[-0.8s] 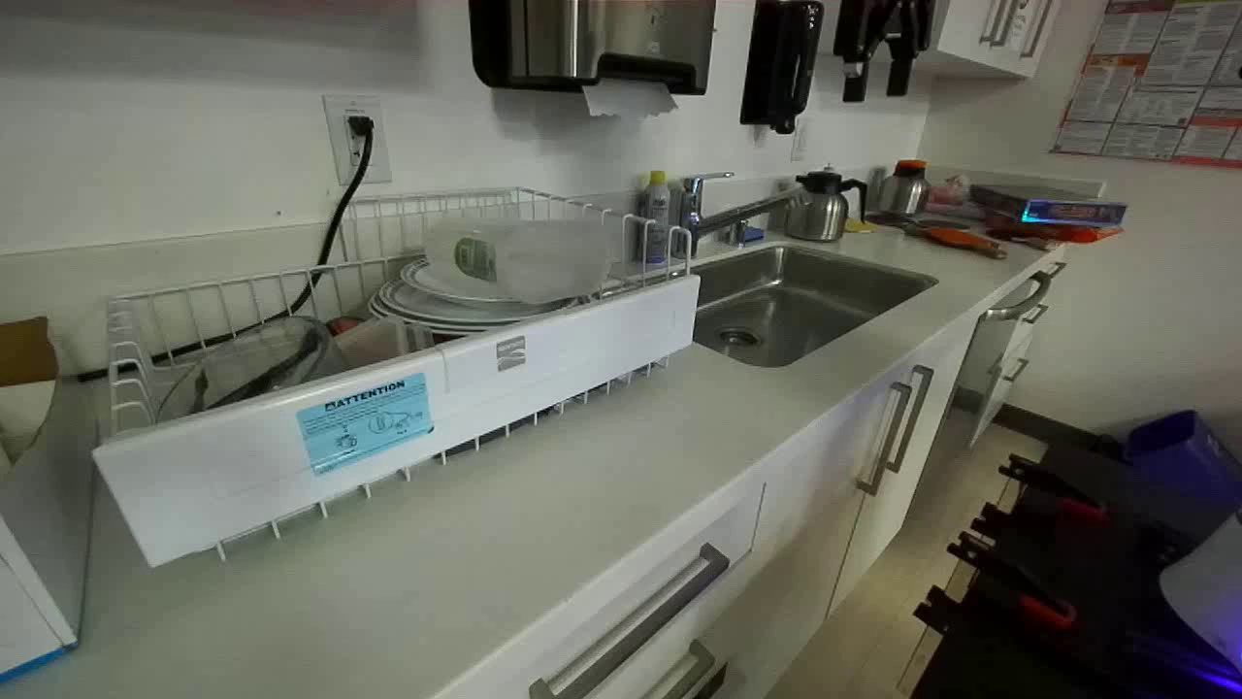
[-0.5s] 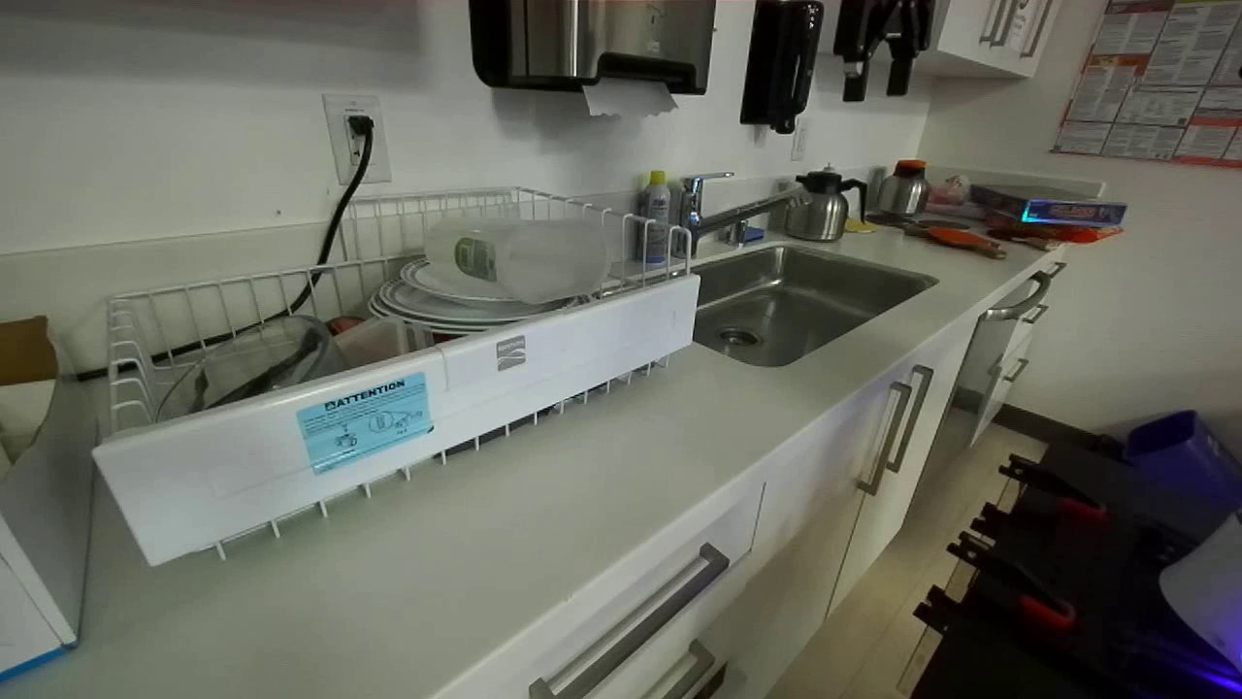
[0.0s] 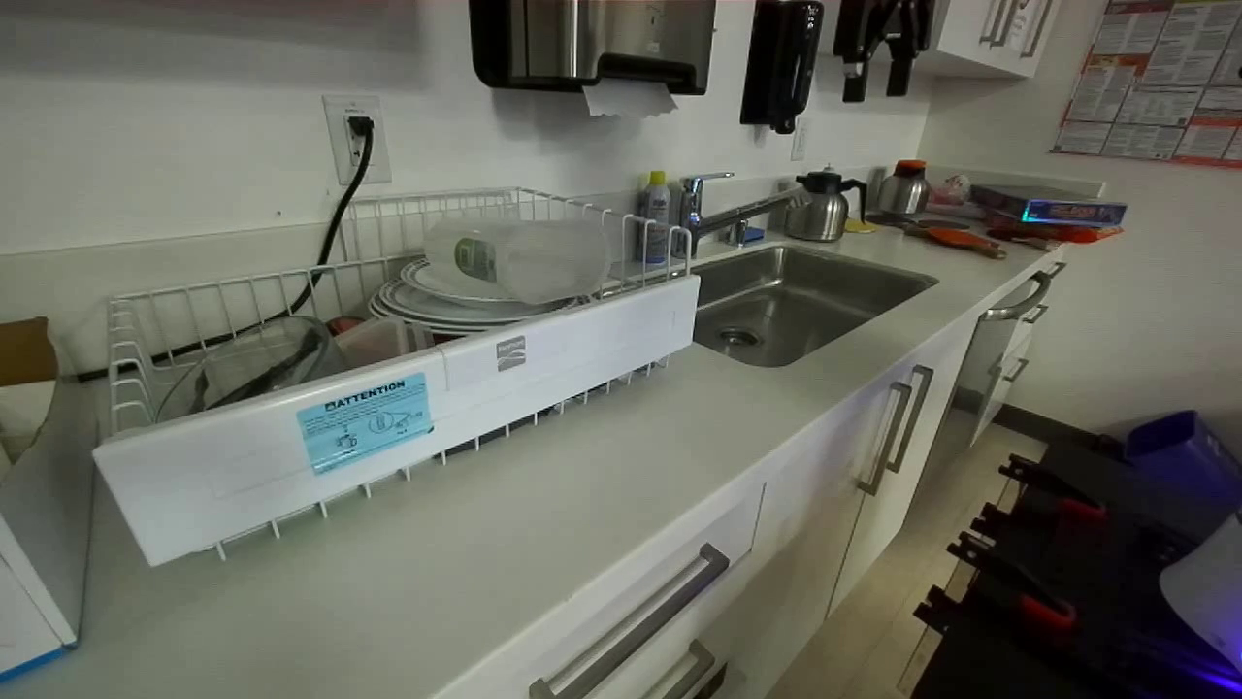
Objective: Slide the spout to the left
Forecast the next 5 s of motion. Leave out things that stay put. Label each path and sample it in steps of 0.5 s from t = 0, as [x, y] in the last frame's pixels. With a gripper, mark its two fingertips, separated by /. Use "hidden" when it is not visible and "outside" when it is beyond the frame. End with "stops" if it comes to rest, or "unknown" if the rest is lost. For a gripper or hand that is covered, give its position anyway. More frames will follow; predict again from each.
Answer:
gripper: [892, 96]/[854, 101] [890, 74]/[852, 84] [883, 77]/[842, 90] [873, 80]/[827, 91] [843, 114]/[796, 117] [824, 130]/[779, 128] [816, 130]/[773, 132] [812, 160]/[771, 162] [809, 177]/[787, 178] [800, 185]/[800, 185] [805, 190]/[805, 190]

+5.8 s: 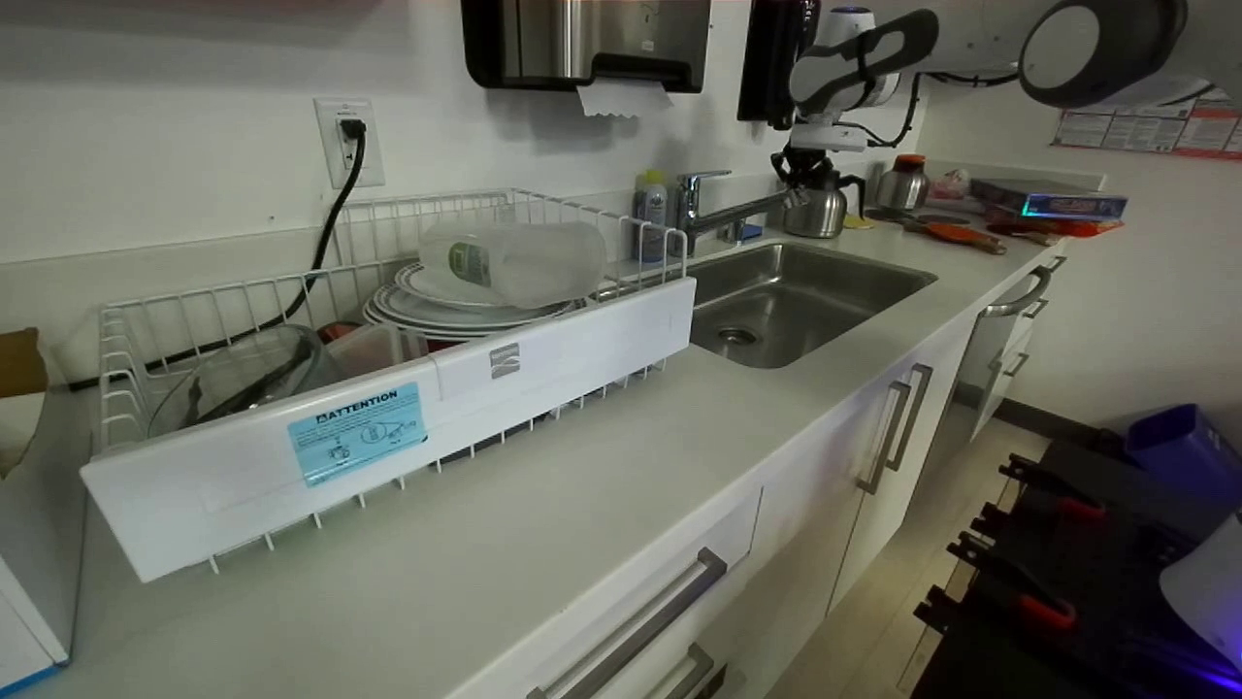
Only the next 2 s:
chrome faucet spout: [747, 212] [738, 212] [727, 212] stops
gripper: [790, 198]/[789, 198] [776, 205]/[776, 205] [757, 211]/[756, 211] [733, 214]/[732, 214] [760, 189]/[760, 189]

